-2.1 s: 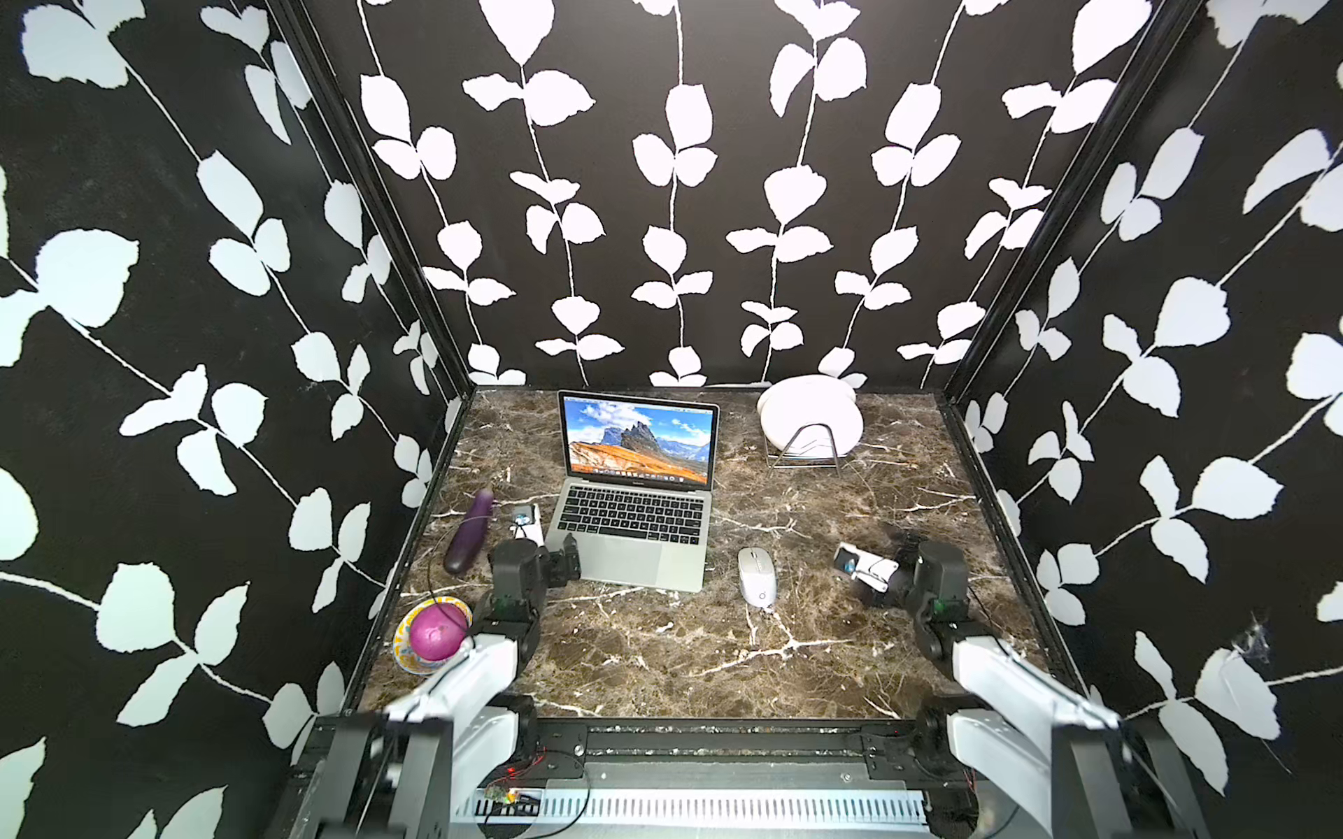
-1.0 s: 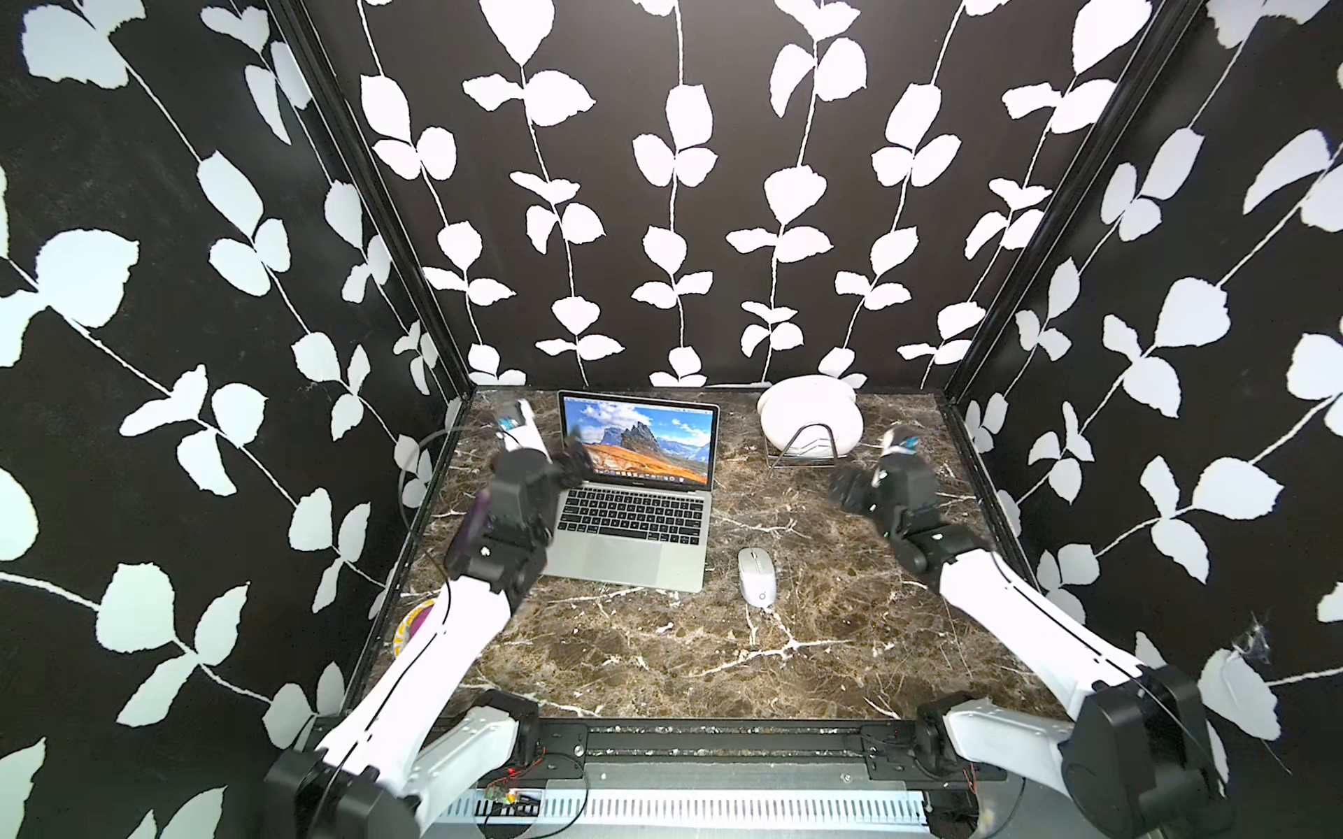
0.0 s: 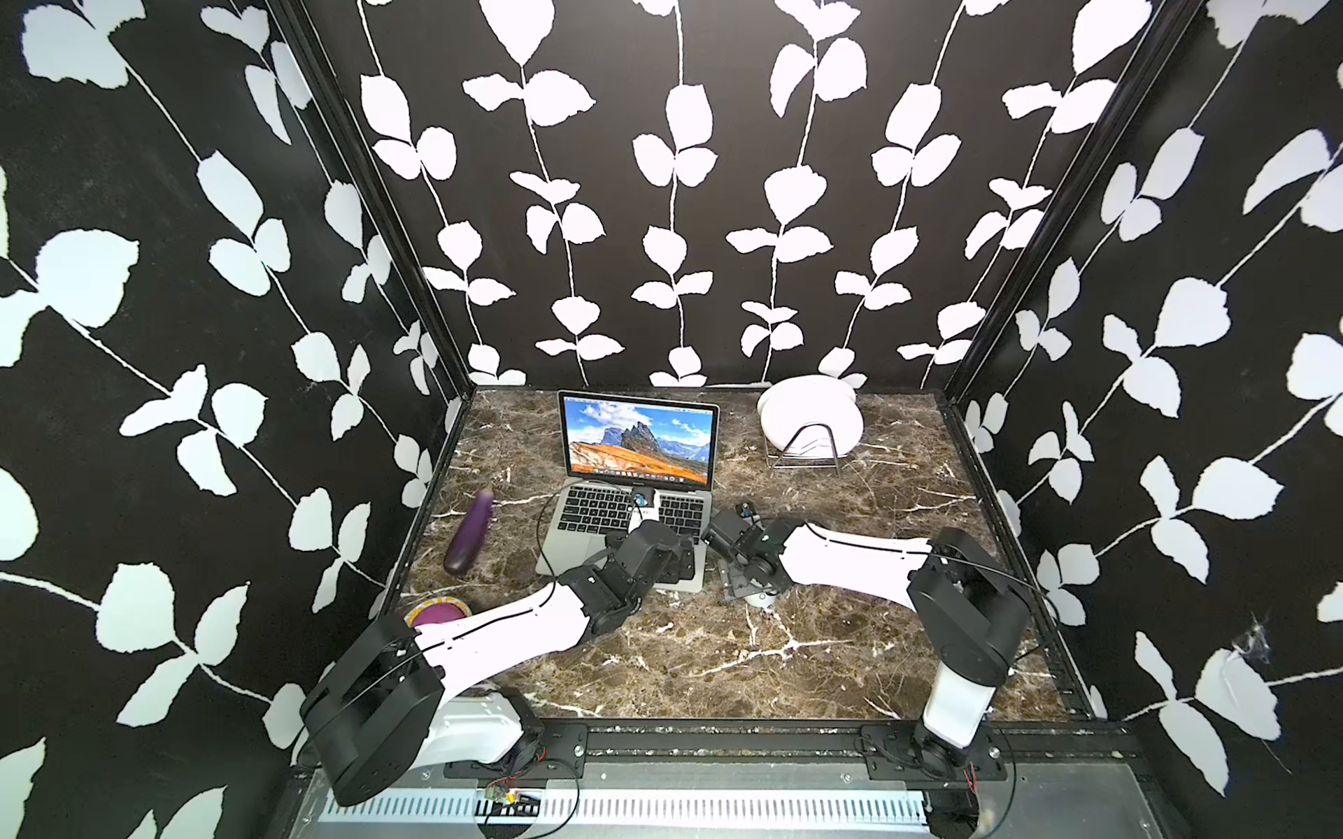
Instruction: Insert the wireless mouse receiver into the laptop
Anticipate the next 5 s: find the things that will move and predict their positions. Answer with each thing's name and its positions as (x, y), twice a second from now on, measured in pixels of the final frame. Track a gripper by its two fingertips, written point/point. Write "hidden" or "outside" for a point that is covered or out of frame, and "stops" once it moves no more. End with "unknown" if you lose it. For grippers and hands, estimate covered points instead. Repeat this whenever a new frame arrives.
robot's left gripper: (637, 535)/(689, 537) (647, 542)/(698, 546) (663, 545)/(713, 550) (696, 536)/(743, 535) (701, 546)/(731, 522) (722, 547)/(735, 531) (721, 552)/(733, 537) (725, 549)/(734, 537) (727, 545)/(736, 535) (715, 558)/(724, 549) (720, 560)/(729, 550)
robot's right gripper: (737, 578)/(784, 568) (742, 575)/(777, 572) (752, 574)/(783, 575) (729, 565)/(744, 576) (725, 555)/(732, 564) (718, 559)/(727, 565) (717, 564)/(729, 569) (723, 567)/(739, 568) (729, 564)/(753, 559) stops

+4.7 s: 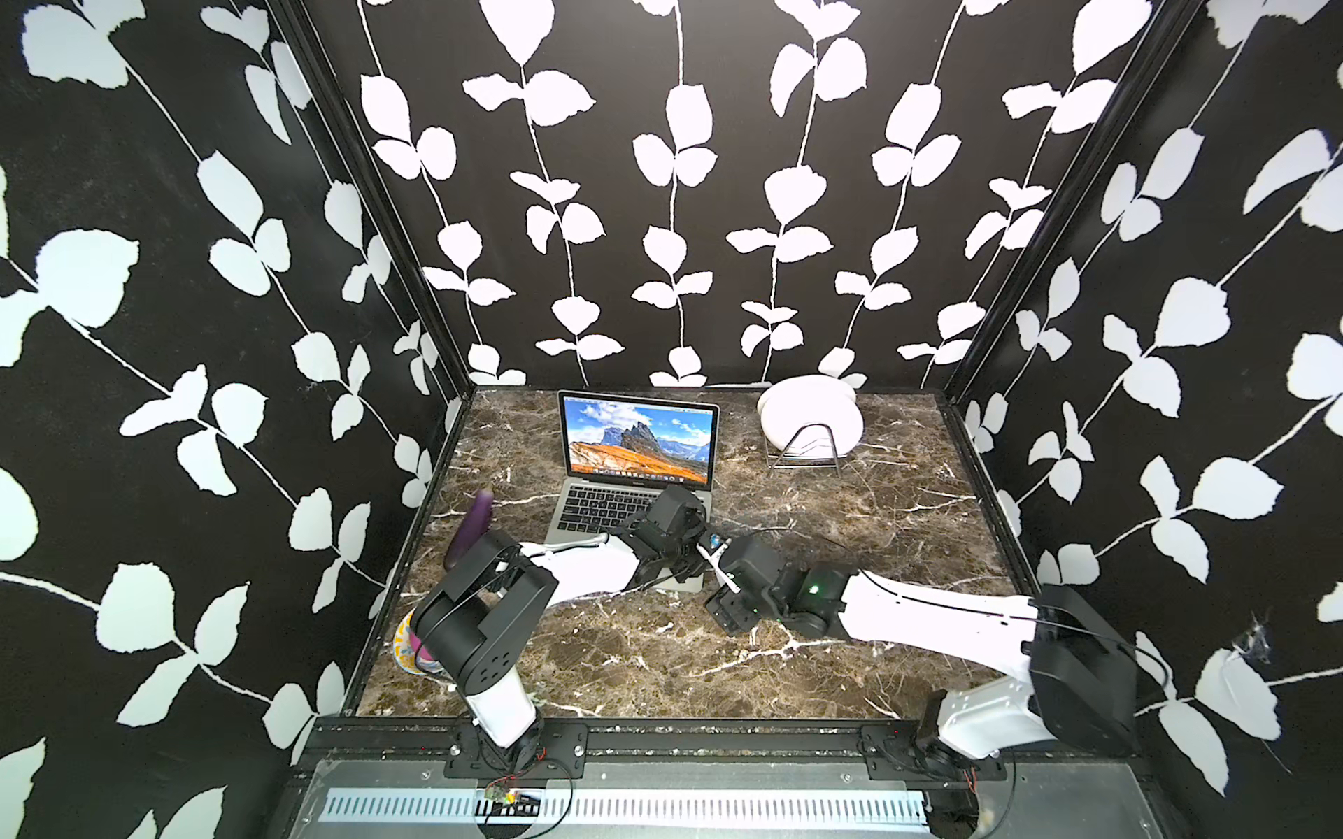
robot's left gripper: (718, 554)/(727, 544) (720, 559)/(729, 549) (721, 558)/(729, 548) (711, 568)/(730, 547) (698, 553)/(721, 538) (707, 565)/(729, 551) (725, 524)/(750, 515) (707, 539)/(736, 530) (717, 551)/(741, 541) (719, 546)/(740, 535) (704, 546)/(725, 531)
robot's right gripper: (711, 601)/(747, 564) (720, 585)/(750, 555) (726, 579)/(745, 561) (752, 565)/(754, 564) (767, 561)/(777, 557) (754, 552)/(786, 553) (771, 565)/(807, 567) (757, 573)/(789, 578) (743, 551)/(771, 558) (737, 546)/(751, 551) (750, 543)/(760, 550)

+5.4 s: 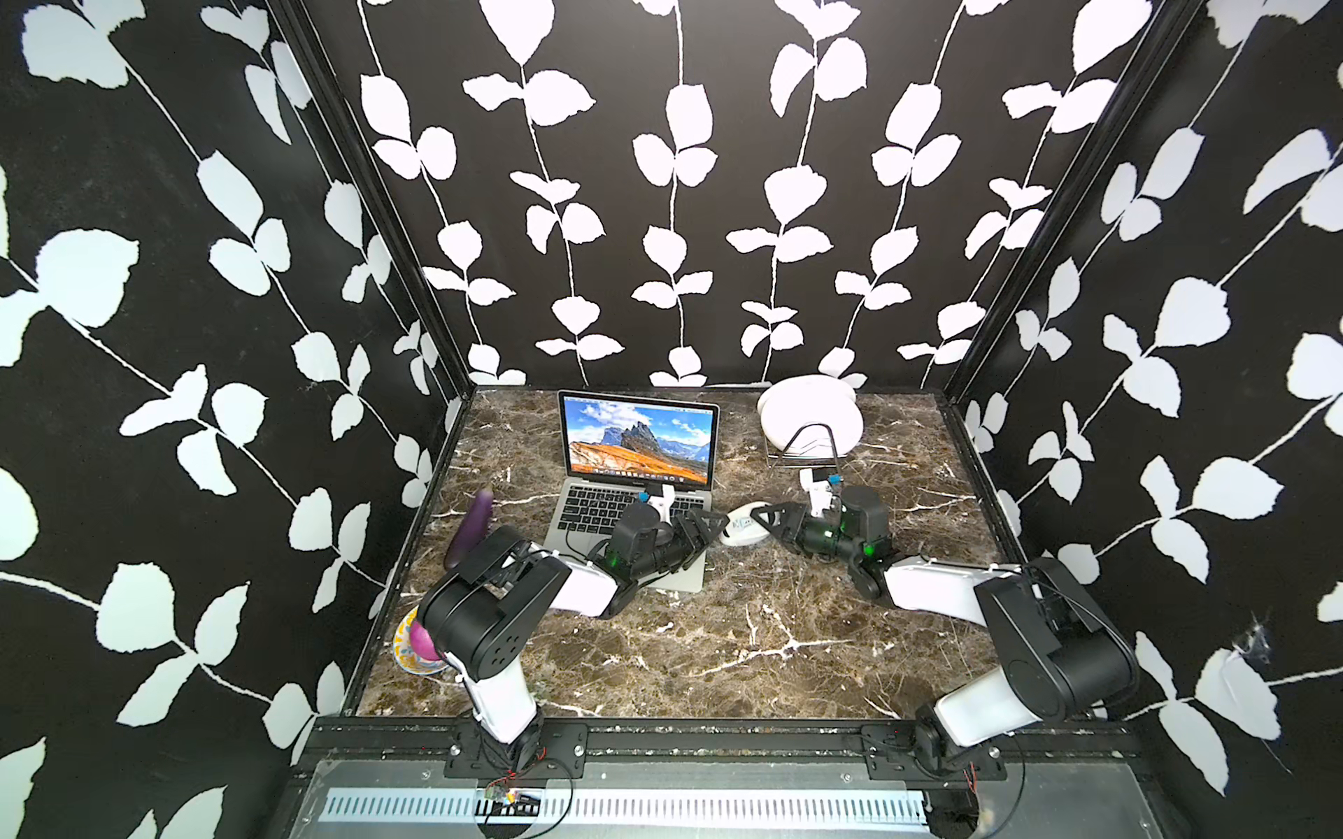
white wireless mouse: (747, 524) (751, 519) (748, 526) (735, 553) (728, 556) (728, 556) hidden hidden hidden hidden hidden
robot's left gripper: (712, 538)/(728, 521) (738, 532)/(747, 521) (755, 516)/(762, 510) (725, 555)/(738, 551) (720, 559)/(734, 557) (719, 558)/(734, 555) (719, 557)/(734, 554) (722, 551)/(737, 552) (781, 563)/(792, 577) (762, 547)/(774, 560) (753, 556)/(769, 558)
robot's right gripper: (751, 514)/(758, 522) (749, 513)/(753, 522) (772, 506)/(780, 513) (799, 541)/(832, 545) (755, 561)/(782, 558) (742, 550)/(767, 548) (742, 553)/(765, 550) (777, 544)/(801, 546) (820, 539)/(844, 548) (816, 540)/(840, 549) (777, 559)/(799, 562)

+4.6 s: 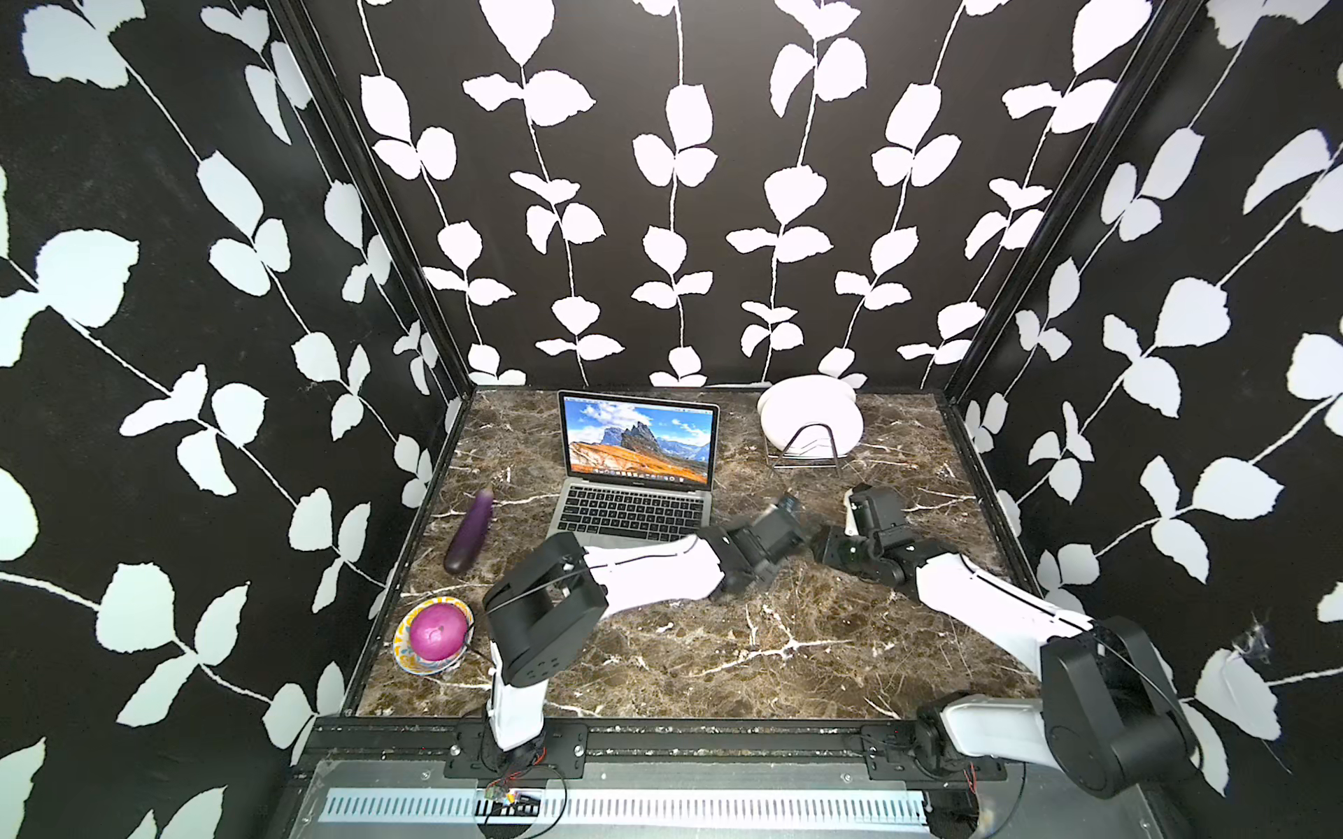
robot's right gripper: (811, 544)/(834, 552) (776, 561)/(797, 563) (774, 551)/(792, 553) (775, 549)/(791, 550) (777, 546)/(793, 547) (777, 550)/(792, 551) (780, 547)/(794, 547) (776, 545)/(790, 544) (773, 539)/(787, 538) (786, 543)/(797, 543) (772, 545)/(778, 546)

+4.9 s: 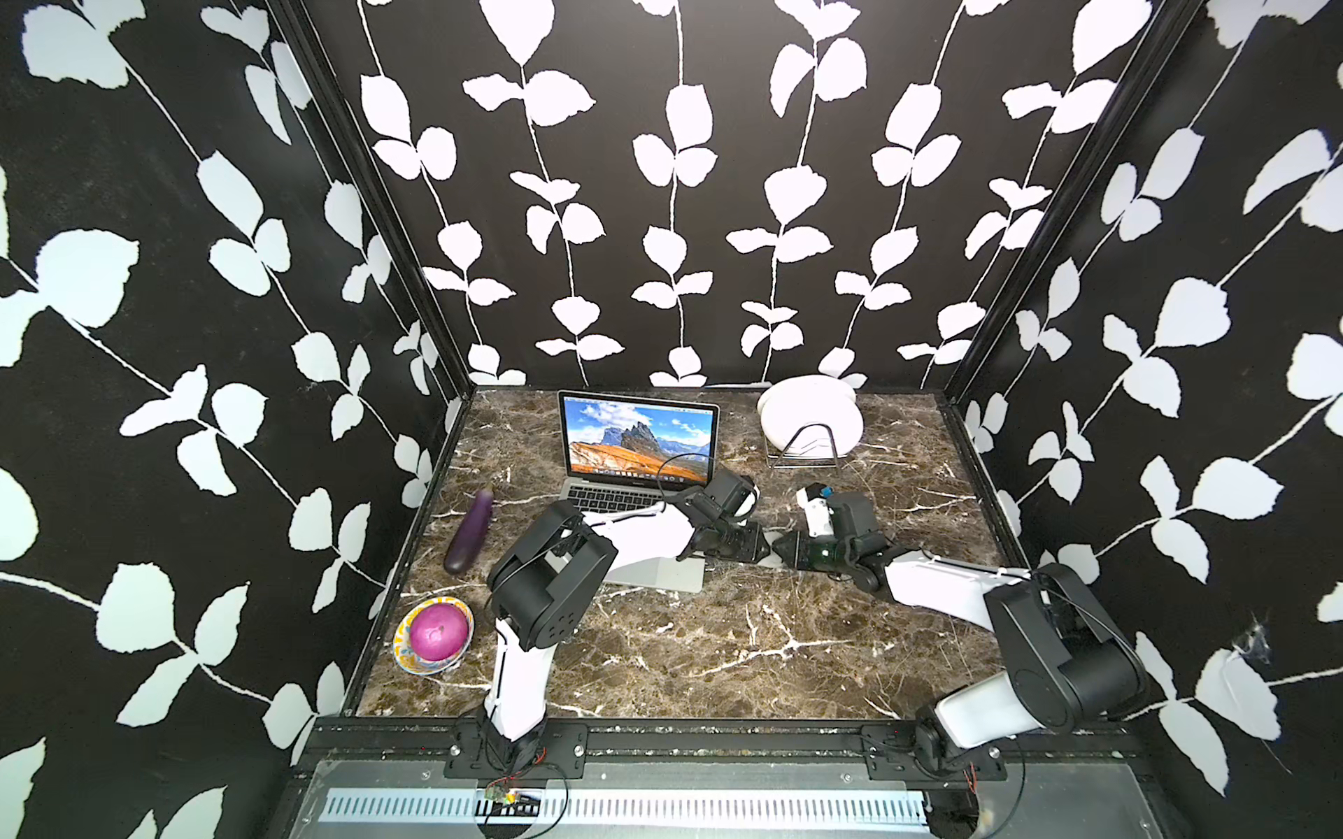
robot's left gripper: (749, 555)/(763, 557) (746, 558)/(759, 560) (746, 558)/(759, 561) (746, 558)/(759, 561) (745, 558)/(758, 560) (745, 557)/(757, 559) (743, 556)/(756, 558) (726, 532)/(738, 544) (765, 518)/(769, 531) (758, 529)/(763, 544) (746, 525)/(760, 531)
robot's right gripper: (772, 546)/(778, 547) (776, 539)/(784, 541) (776, 544)/(784, 546) (775, 540)/(783, 541) (772, 540)/(780, 540) (769, 538)/(778, 538) (770, 532)/(779, 533) (849, 498)/(867, 506) (860, 525)/(877, 536) (859, 520)/(875, 531) (835, 532)/(857, 542)

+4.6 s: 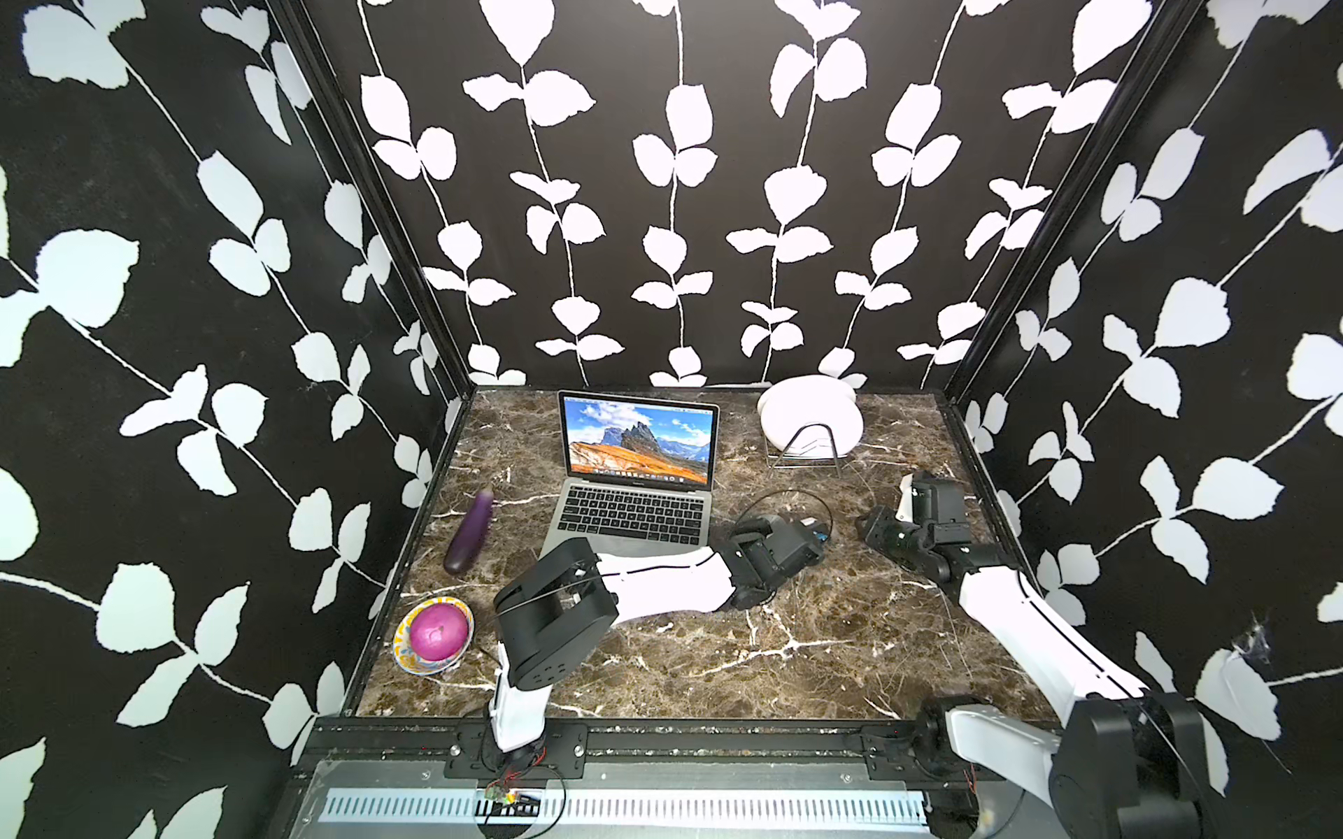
white wireless mouse: hidden hidden hidden (803, 530) (802, 529) (800, 529) (805, 530) (806, 529) (786, 529) (752, 547) (753, 543)
robot's left gripper: (754, 522)/(760, 537) (747, 533)/(761, 535) (802, 530)/(817, 528) (779, 499)/(818, 502) (712, 546)/(749, 554) (684, 559)/(721, 567) (696, 564)/(731, 570) (702, 565)/(736, 570) (707, 547)/(741, 550) (715, 508)/(750, 501) (722, 524)/(745, 513)
robot's right gripper: (857, 521)/(873, 531) (830, 528)/(852, 537) (848, 535)/(874, 546) (829, 568)/(855, 573) (793, 531)/(835, 532) (781, 519)/(829, 513) (786, 526)/(828, 526) (787, 527)/(818, 532) (764, 524)/(787, 537) (722, 550)/(743, 547) (719, 550)/(739, 551)

